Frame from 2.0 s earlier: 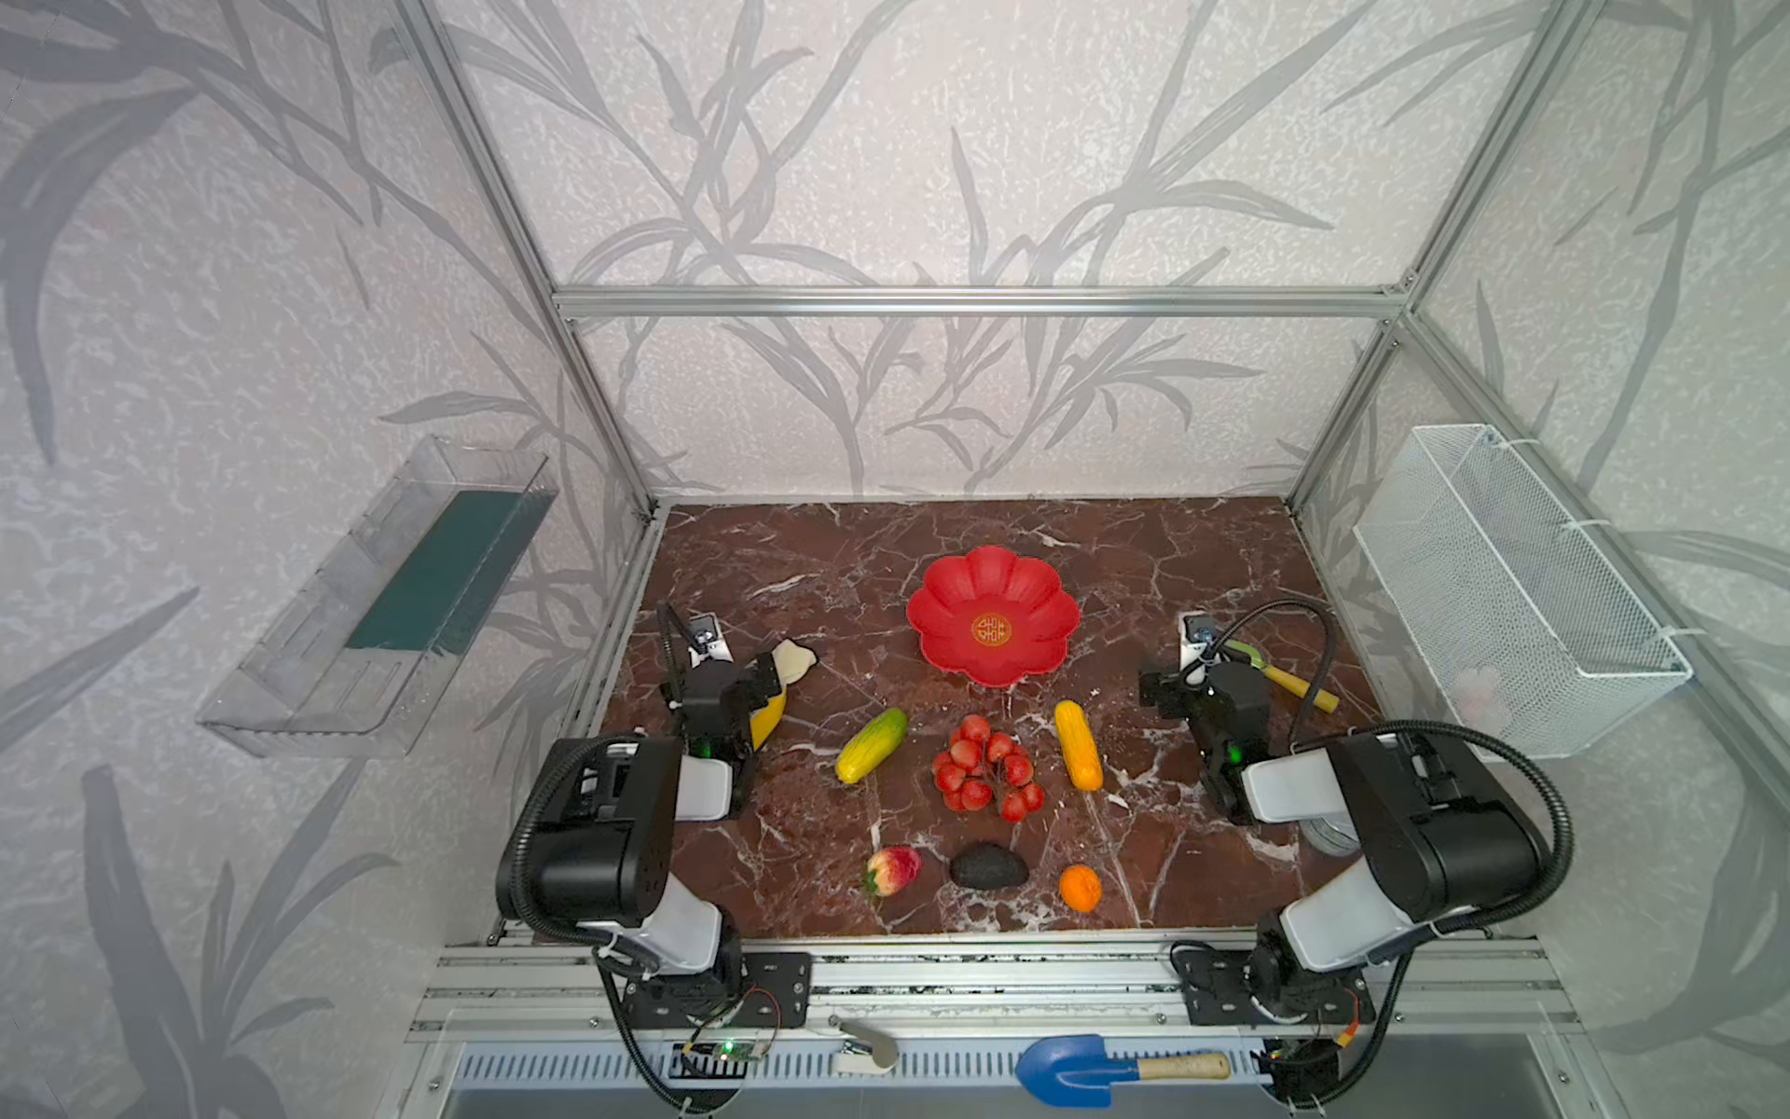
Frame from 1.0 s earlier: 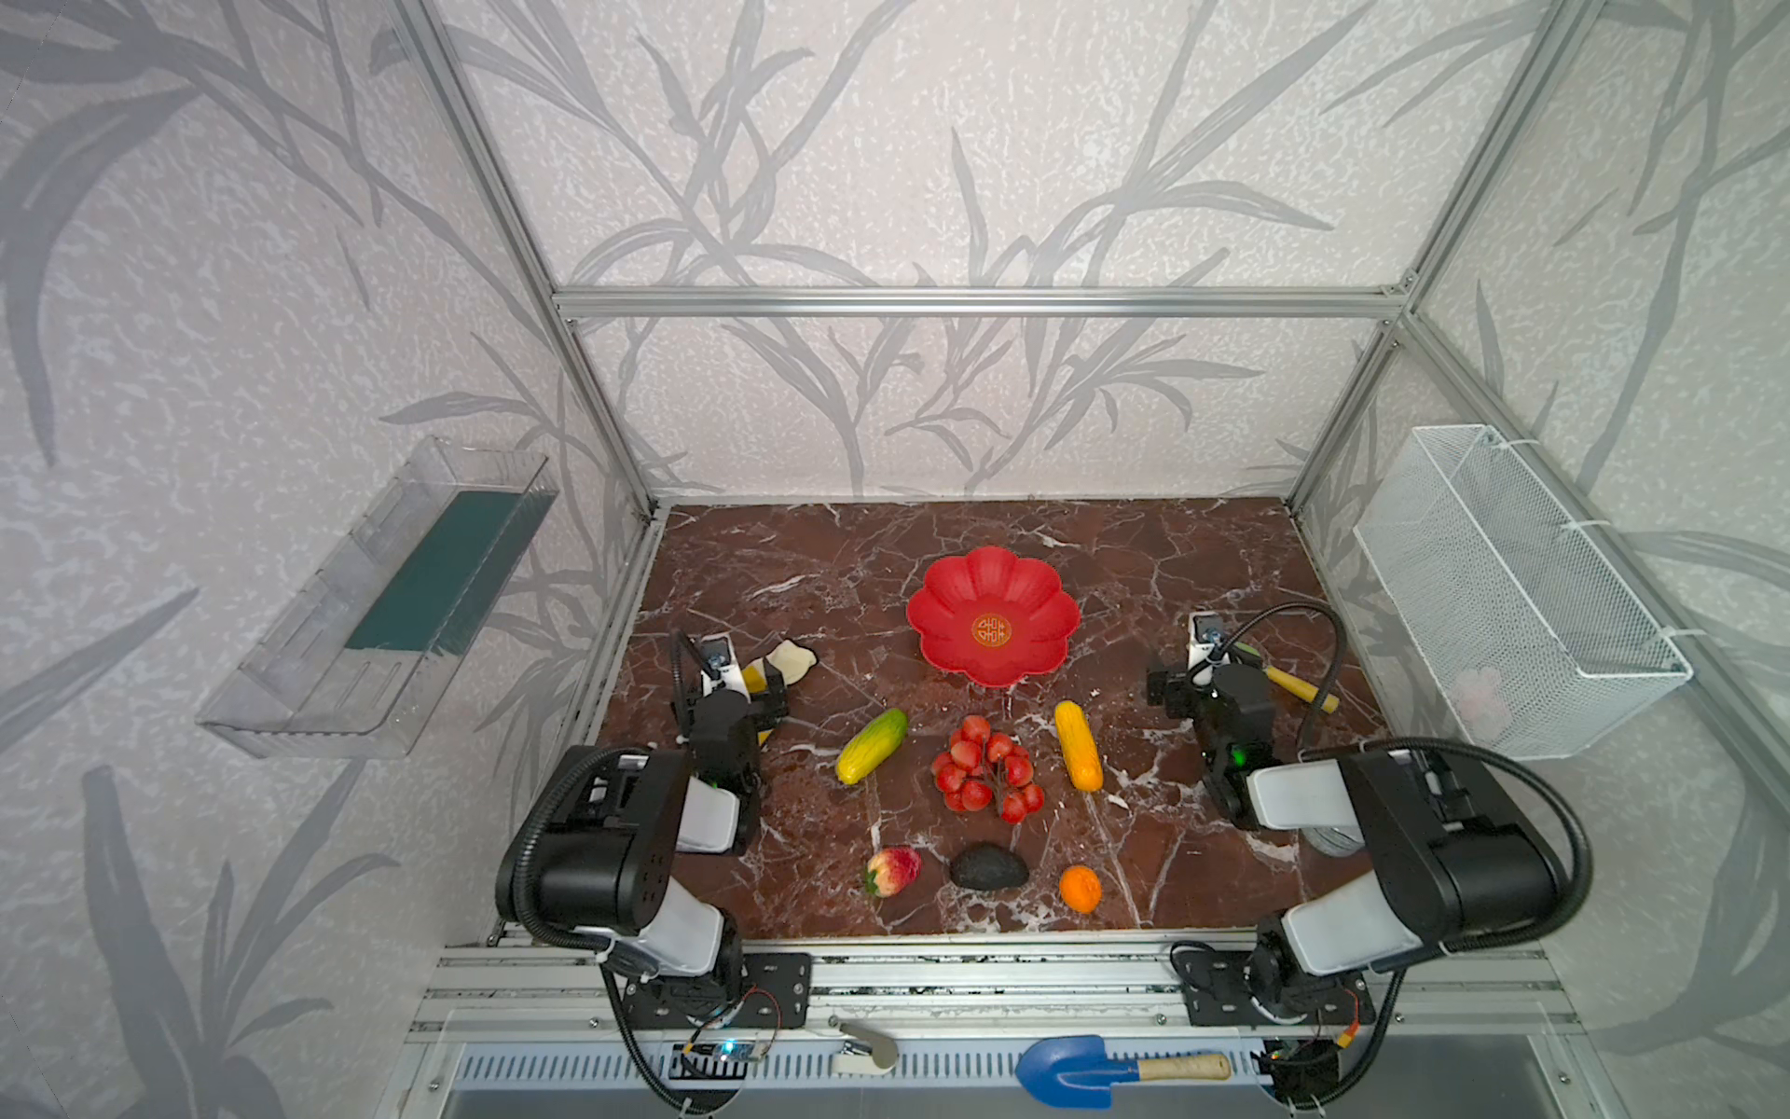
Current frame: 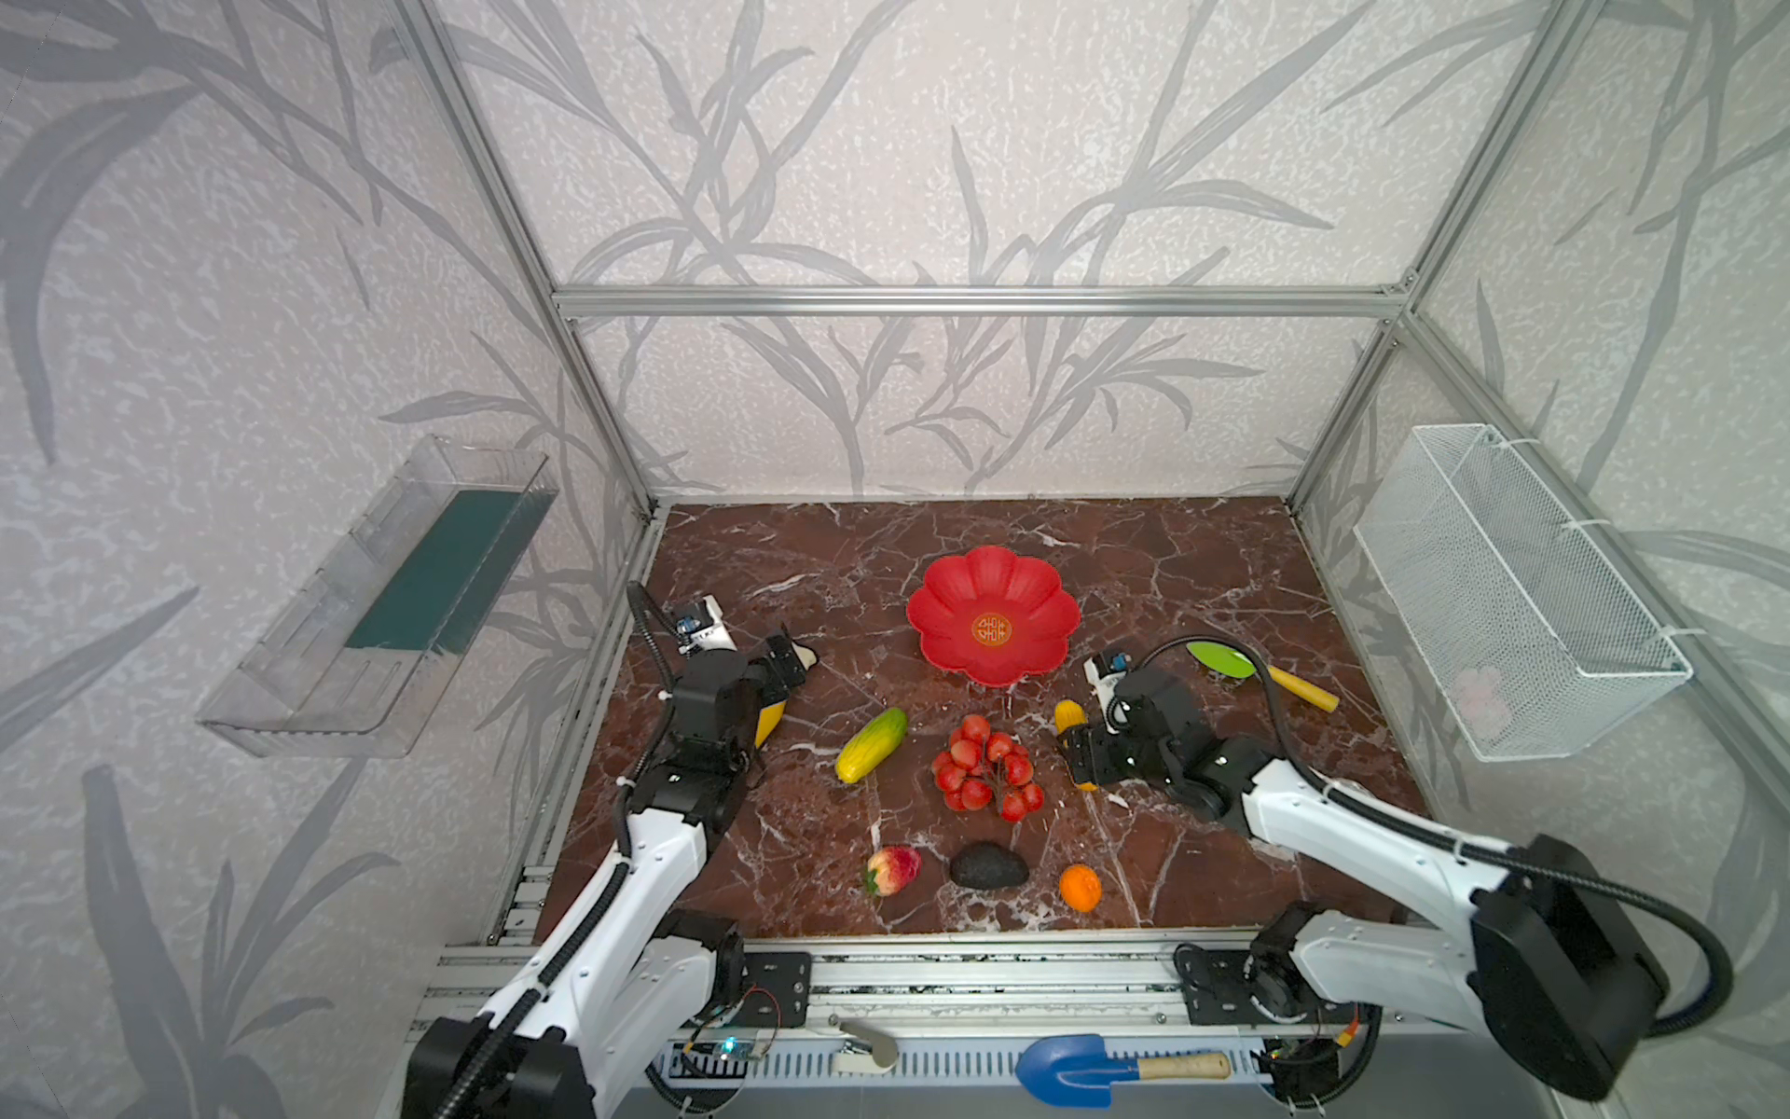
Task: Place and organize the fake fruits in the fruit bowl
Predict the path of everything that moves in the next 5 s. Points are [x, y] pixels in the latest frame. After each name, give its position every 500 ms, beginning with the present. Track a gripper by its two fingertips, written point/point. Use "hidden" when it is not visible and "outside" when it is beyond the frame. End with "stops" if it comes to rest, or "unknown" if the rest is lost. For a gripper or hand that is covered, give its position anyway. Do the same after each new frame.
long yellow-orange fruit: [1077, 744] [1077, 744] [1091, 691] [1002, 610] [979, 624] stops
green-yellow mango: [873, 744] [873, 744] [873, 744] [873, 744] [873, 744] [873, 744] [873, 744] [875, 749] [951, 635] [1004, 596] [1007, 607]
robot's left gripper: [720, 650]/[783, 626] [710, 654]/[772, 628] [714, 659]/[776, 633] [734, 675]/[794, 652] [765, 692]/[819, 674] [811, 712]/[863, 701] [849, 716]/[903, 722] [870, 735]/[895, 739] [951, 611]/[975, 608] [1001, 579]/[1022, 574] [987, 587]/[1021, 578]
robot's right gripper: [1058, 741]/[1105, 728] [1055, 735]/[1079, 730] [1070, 677]/[1093, 672] [980, 596]/[1000, 590] [959, 616]/[978, 610] [958, 615]/[998, 606] [1028, 630]/[1083, 621] [1067, 648]/[1126, 641] [1084, 672]/[1143, 665] [1100, 713]/[1159, 705] [1102, 721]/[1160, 711]

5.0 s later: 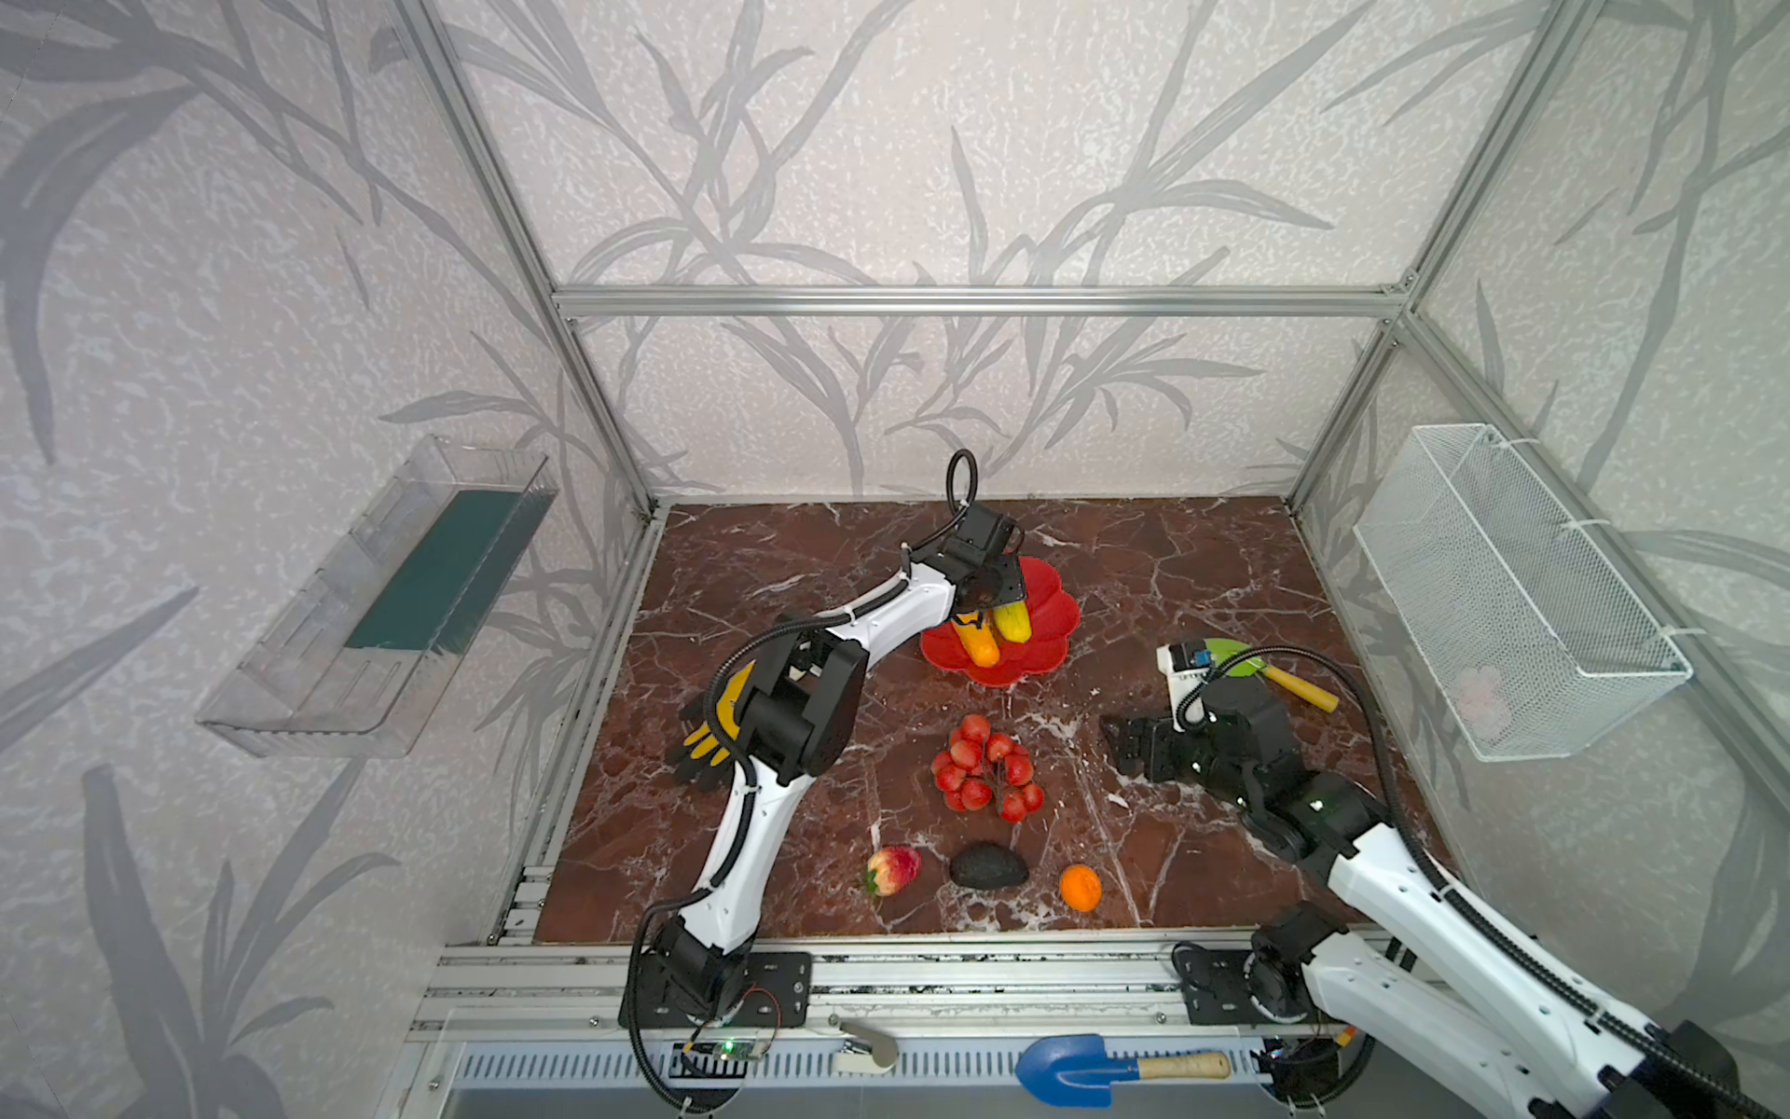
small orange: [1080, 887] [1080, 887] hidden hidden hidden hidden [1035, 622] stops
red-yellow peach with green leaves: [892, 870] [892, 870] [892, 870] [892, 870] [892, 870] [892, 870] [892, 870] [892, 870] [890, 866] [889, 813] [898, 733]
robot's left gripper: [987, 587]/[1021, 578] [963, 510]/[1006, 505] [819, 598]/[885, 589] [768, 661]/[832, 643] [782, 723]/[838, 707] [820, 771]/[866, 760] [840, 802]/[882, 792] [849, 850]/[892, 847] [863, 866]/[907, 868] [870, 830]/[896, 832] [924, 660]/[948, 662]
robot's right gripper: [1102, 721]/[1160, 711] [1073, 809]/[1121, 787] [1063, 897]/[1108, 872] [1063, 877]/[1087, 865] [1045, 677]/[1069, 670] [1019, 592]/[1041, 589] [1013, 591]/[1052, 588] [1050, 585]/[1101, 581] [1065, 630]/[1117, 626] [1071, 644]/[1123, 641] [1080, 701]/[1131, 695]

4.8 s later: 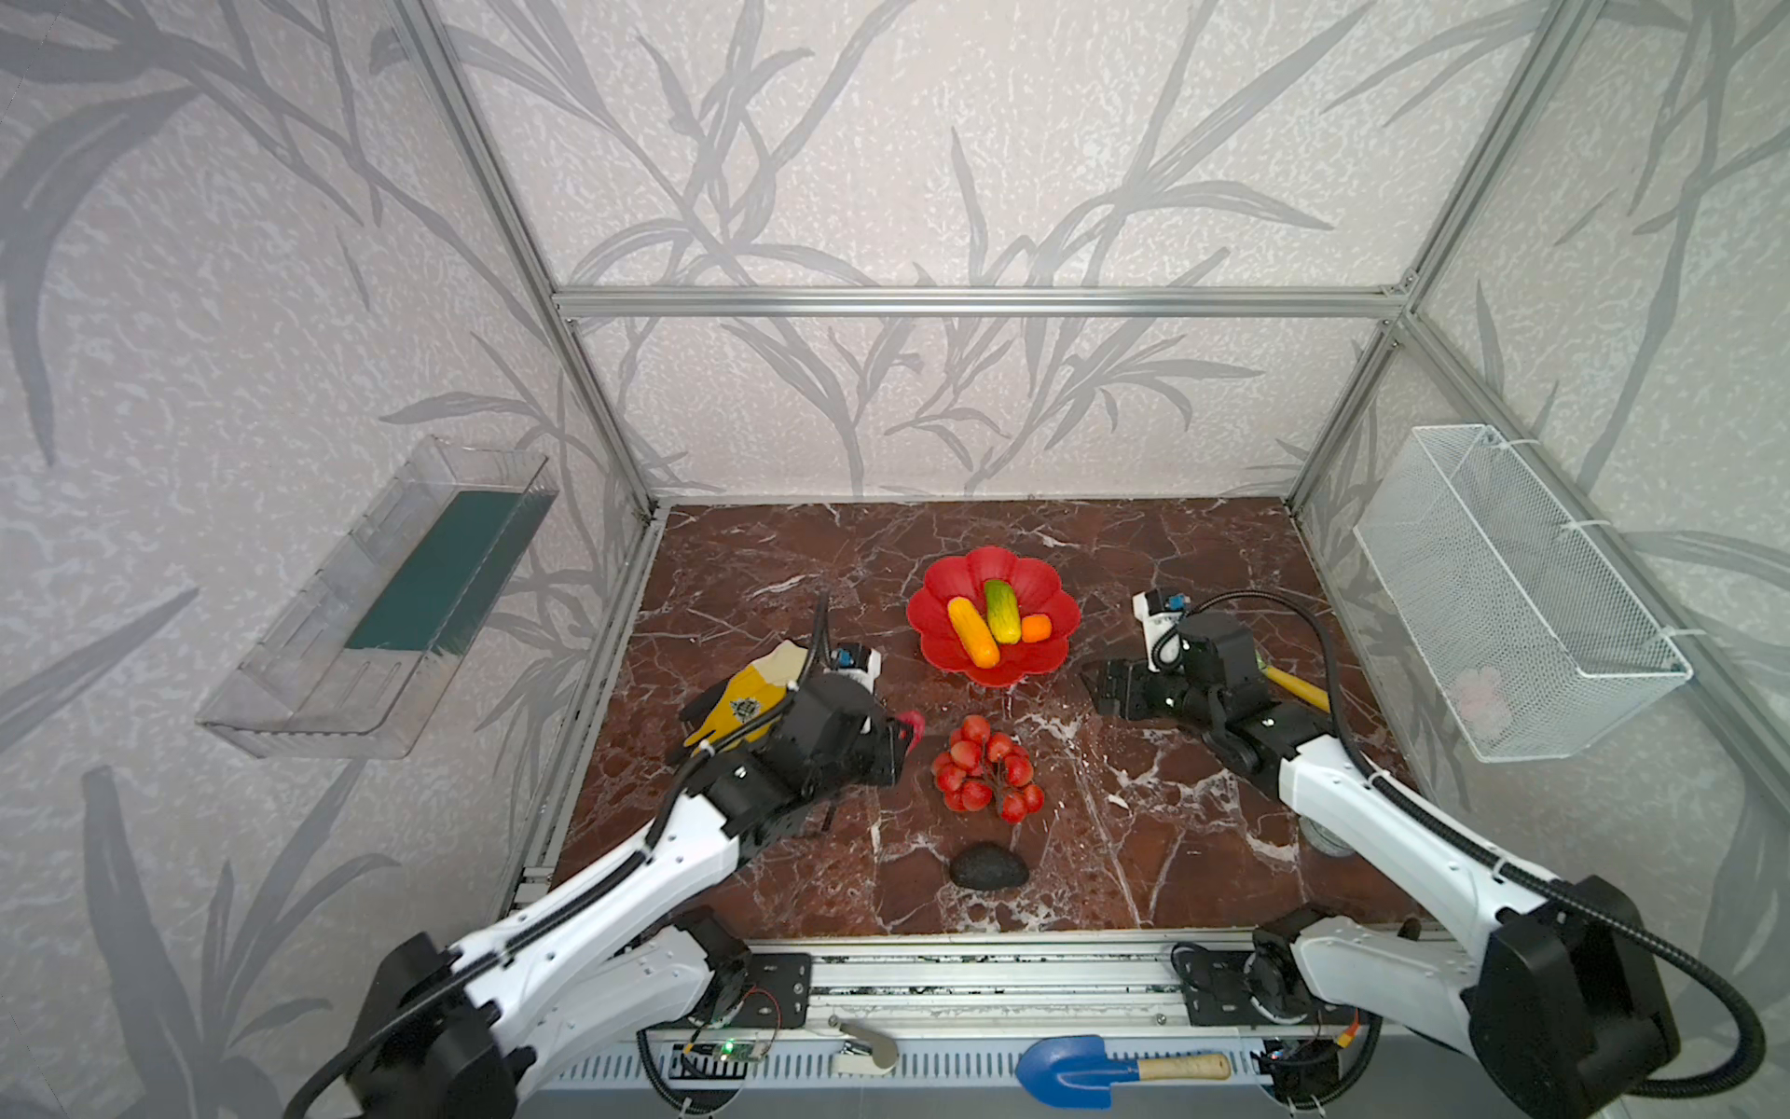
red-yellow peach with green leaves: [898, 733] hidden [945, 643] stops
dark avocado: [987, 867] [987, 867] [987, 867] [987, 867] hidden hidden [997, 714] [1000, 658] stops
robot's left gripper: [887, 730]/[912, 732] [939, 632]/[961, 633] [937, 618]/[973, 616] [864, 549]/[916, 544] [751, 643]/[820, 630] [729, 659]/[800, 643] [741, 662]/[810, 650] [788, 673]/[847, 669] [848, 682]/[890, 688] [958, 751]/[979, 786] [994, 788]/[1004, 823]
robot's right gripper: [1078, 670]/[1129, 665] [1073, 723]/[1124, 712] [1068, 743]/[1118, 727] [1008, 880]/[1035, 822] [969, 905]/[989, 844] [947, 900]/[956, 865] [988, 698]/[1009, 672] [981, 659]/[998, 637] [966, 662]/[997, 624] [1024, 655]/[1076, 626] [1045, 686]/[1099, 660]

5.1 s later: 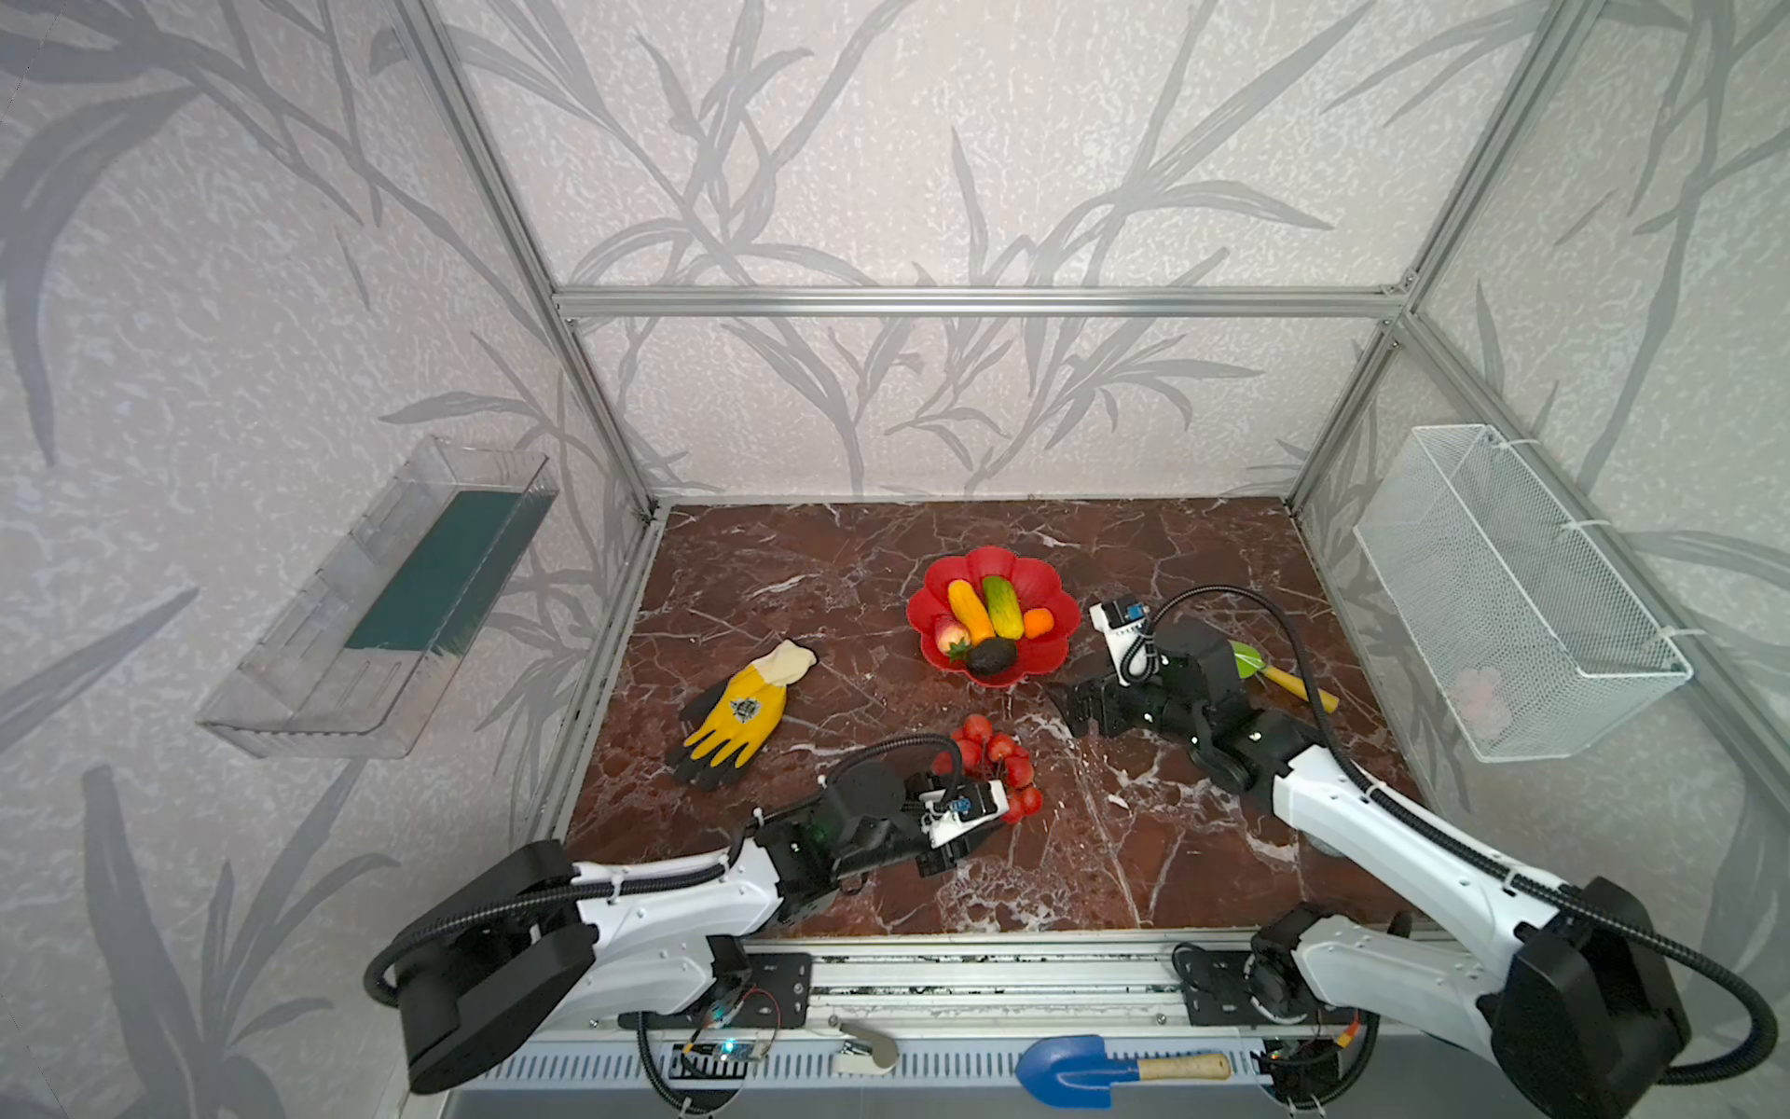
bunch of red berries: [987, 769] [1000, 766] [1005, 764] [1026, 710] [1025, 629] [1014, 585] [984, 563] [967, 583] stops
robot's left gripper: [996, 791]/[1005, 825] [1013, 783]/[1019, 805] [1025, 764]/[1025, 765] [1041, 690]/[1041, 690] [1027, 585]/[1027, 585] [1016, 574]/[1016, 574] [1000, 526]/[1000, 526] [995, 566]/[1005, 574] [970, 568]/[1025, 617] [732, 605]/[815, 600] [678, 691]/[748, 674]
robot's right gripper: [1046, 686]/[1100, 661] [1057, 684]/[1112, 660] [1064, 686]/[1120, 662] [1080, 679]/[1138, 663] [1112, 673]/[1172, 661] [1123, 674]/[1184, 663] [1123, 674]/[1183, 665] [1123, 675]/[1182, 665] [1119, 676]/[1177, 667] [1144, 644]/[1212, 638] [1142, 658]/[1208, 648]

